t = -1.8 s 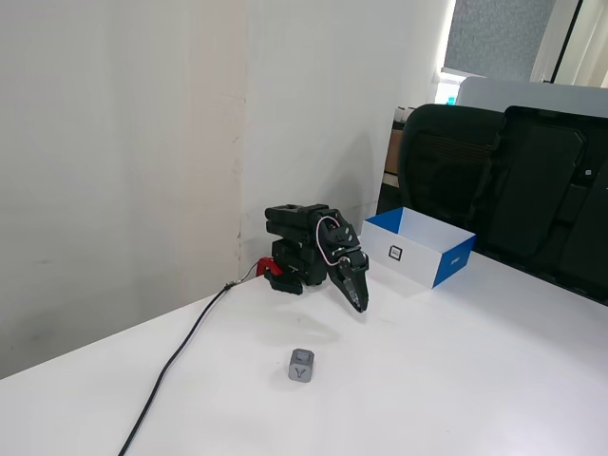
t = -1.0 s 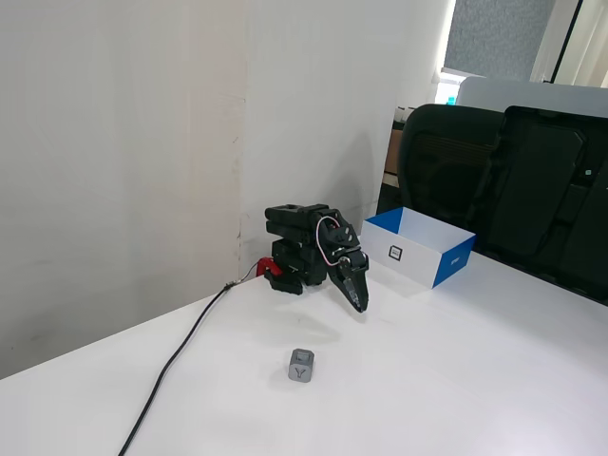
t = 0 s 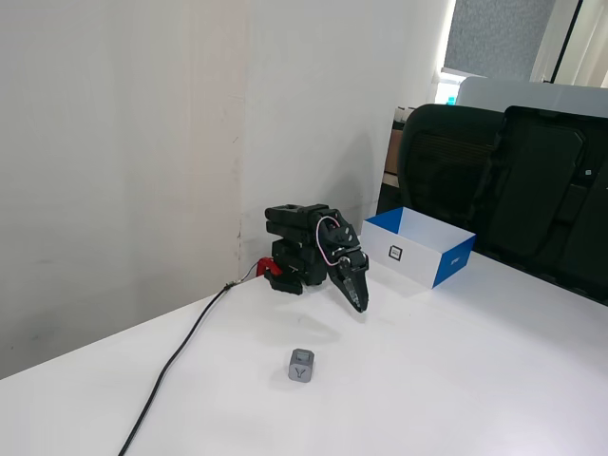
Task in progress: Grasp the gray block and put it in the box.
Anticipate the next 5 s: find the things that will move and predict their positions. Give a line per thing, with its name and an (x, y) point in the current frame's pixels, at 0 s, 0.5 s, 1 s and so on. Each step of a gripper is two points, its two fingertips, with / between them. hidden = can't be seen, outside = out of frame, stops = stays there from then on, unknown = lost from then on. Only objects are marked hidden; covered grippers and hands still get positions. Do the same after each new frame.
black robot gripper: (361, 312)/(365, 310) (361, 312)/(365, 310) (361, 312)/(365, 310) (362, 312)/(365, 310) (358, 312)/(362, 310) (349, 309)/(352, 307) (336, 300)/(338, 300) (321, 312)/(322, 313) (310, 324)/(311, 325) (302, 335)/(302, 338) (301, 345)/(301, 350)

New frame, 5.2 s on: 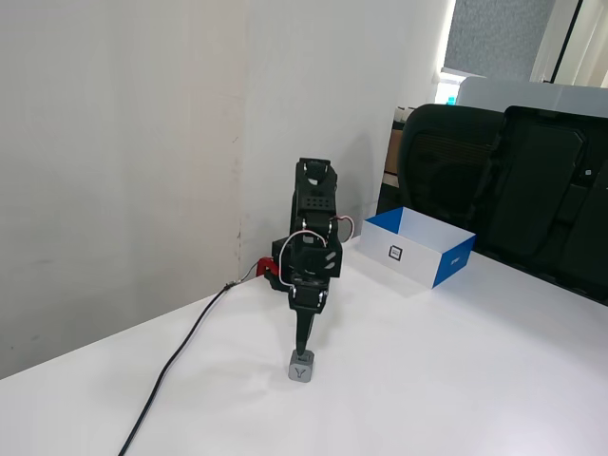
gray block: (301, 366) (301, 366) (301, 366) (301, 366) (301, 366) (302, 363) (302, 361) (342, 344) (414, 299) (460, 245) (471, 194)
black robot gripper: (301, 349)/(300, 354) (303, 350)/(302, 358) (304, 352)/(303, 361) (306, 353)/(305, 367) (305, 358)/(304, 373) (306, 359)/(305, 372) (306, 357)/(305, 371) (342, 339)/(349, 351) (408, 291)/(427, 300) (448, 240)/(474, 240) (460, 198)/(483, 185)

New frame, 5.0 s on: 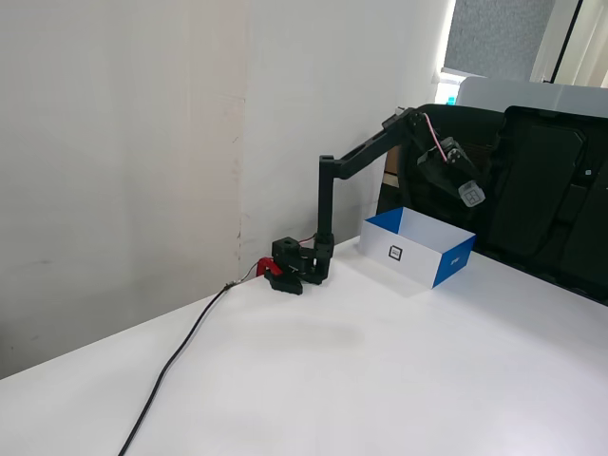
gray block: (471, 194) (443, 196) (420, 207) hidden hidden hidden hidden hidden hidden hidden hidden
black robot gripper: (460, 198)/(483, 185) (433, 200)/(452, 189) (411, 209)/(428, 203) (408, 213)/(424, 210) (421, 215)/(432, 214) (433, 228)/(441, 227) (437, 249)/(444, 247) (414, 275)/(420, 274) (400, 275)/(405, 273) (384, 285)/(389, 282) (381, 298)/(385, 296)

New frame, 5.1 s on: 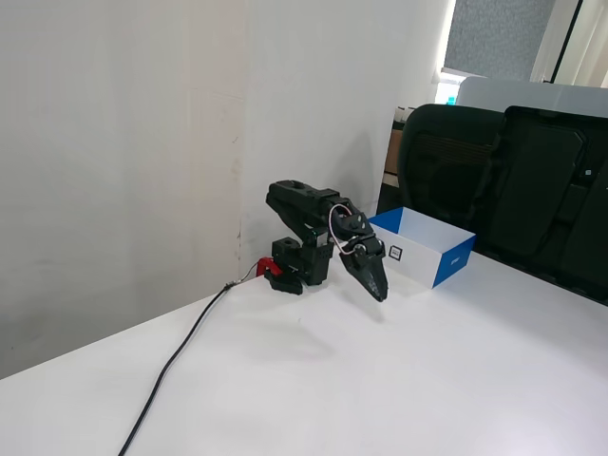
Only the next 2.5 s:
black robot gripper: (380, 301)/(385, 298) (376, 305)/(380, 302) (372, 308)/(376, 305) (369, 310)/(373, 307) stops

